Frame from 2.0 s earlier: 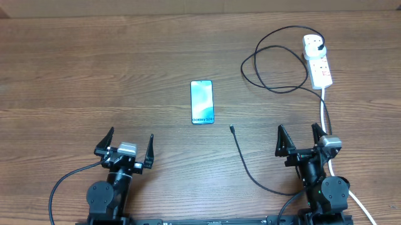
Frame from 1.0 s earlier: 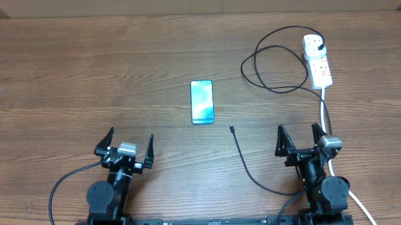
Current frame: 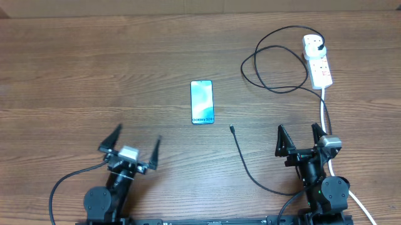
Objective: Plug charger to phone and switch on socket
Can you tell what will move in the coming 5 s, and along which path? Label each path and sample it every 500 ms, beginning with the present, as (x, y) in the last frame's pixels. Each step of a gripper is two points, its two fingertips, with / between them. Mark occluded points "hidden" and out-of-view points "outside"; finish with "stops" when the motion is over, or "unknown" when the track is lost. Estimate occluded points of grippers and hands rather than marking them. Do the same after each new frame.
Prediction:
robot's left gripper: (123, 125)/(157, 136) (149, 150)/(180, 180) (132, 124)/(167, 147) (119, 109)/(157, 126) (124, 86)/(159, 97) (143, 85)/(172, 81) (140, 99)/(174, 90) (162, 92)/(194, 81) (149, 76)/(181, 63) (175, 80)/(208, 71) (187, 93)/(216, 87)

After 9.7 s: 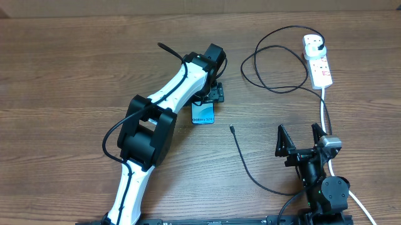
blue-screen smartphone: (202, 102) (202, 102) (202, 102) (203, 102) (203, 102) (203, 102) (199, 106) (196, 106) stops
robot's left gripper: (189, 103)/(214, 100) (190, 104)/(213, 101) (190, 104)/(213, 101) (190, 104)/(212, 101) (192, 104)/(211, 101) (192, 105)/(211, 102) (189, 108)/(207, 105) (186, 109)/(204, 105) (182, 108)/(204, 105) (179, 108)/(205, 105) (183, 108)/(207, 104)

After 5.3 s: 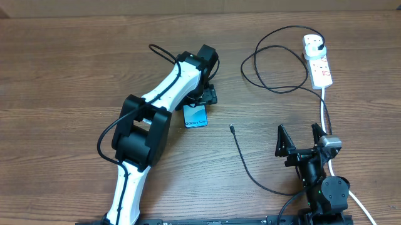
blue-screen smartphone: (194, 106) (194, 106) (195, 106) (196, 106) (196, 108) (194, 108) (205, 98) (214, 76) (196, 54) (190, 52) (189, 52)
robot's left gripper: (183, 109)/(207, 104) (183, 110)/(206, 105) (184, 110)/(205, 105) (185, 110)/(204, 105) (185, 112)/(204, 108) (184, 112)/(203, 108) (196, 101)/(215, 94) (209, 83)/(220, 68) (193, 62)/(195, 40) (187, 59)/(187, 36) (187, 59)/(187, 36)

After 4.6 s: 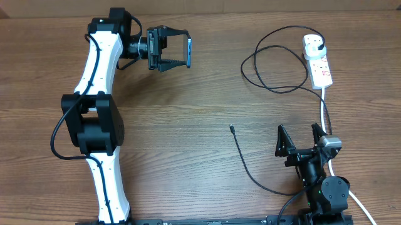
blue-screen smartphone: (189, 52) (189, 52) (189, 52) (189, 52) (187, 62) (186, 71) (187, 85) (186, 91) (181, 91) (180, 84) (183, 78)
robot's left gripper: (187, 59)/(187, 36) (187, 59)/(187, 36) (187, 59)/(187, 36) (187, 59)/(187, 36) (188, 62)/(188, 39) (184, 80)/(193, 62) (183, 93)/(197, 80) (179, 96)/(196, 87) (173, 97)/(190, 89) (170, 86)/(188, 77) (172, 80)/(191, 71)
robot's right gripper: (282, 127)/(313, 125) (282, 127)/(313, 125) (282, 127)/(313, 125) (282, 127)/(313, 125) (282, 127)/(313, 125) (282, 127)/(313, 125) (282, 127)/(313, 125) (282, 127)/(313, 125) (282, 127)/(313, 125) (277, 130)/(299, 120) (285, 103)/(313, 104)

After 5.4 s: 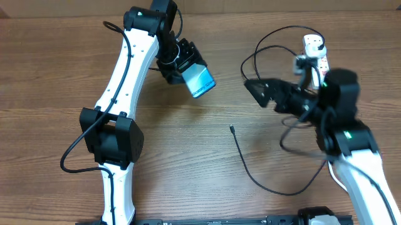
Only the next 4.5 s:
blue-screen smartphone: (194, 76) (207, 67) (213, 70) (220, 76) (224, 79) stops
robot's left gripper: (188, 79)/(204, 65) (204, 77)/(215, 57) (210, 80)/(221, 59) (217, 87)/(230, 67) (218, 87)/(232, 68) (217, 88)/(231, 69) (217, 88)/(231, 69) (217, 88)/(231, 69) (217, 89)/(231, 69) (207, 78)/(223, 57)
robot's right gripper: (246, 82)/(263, 86) (227, 77)/(240, 85) (224, 73)/(240, 82) (229, 77)/(240, 85) (230, 82)/(238, 87) (230, 82)/(236, 85) (229, 82)/(233, 84) stops

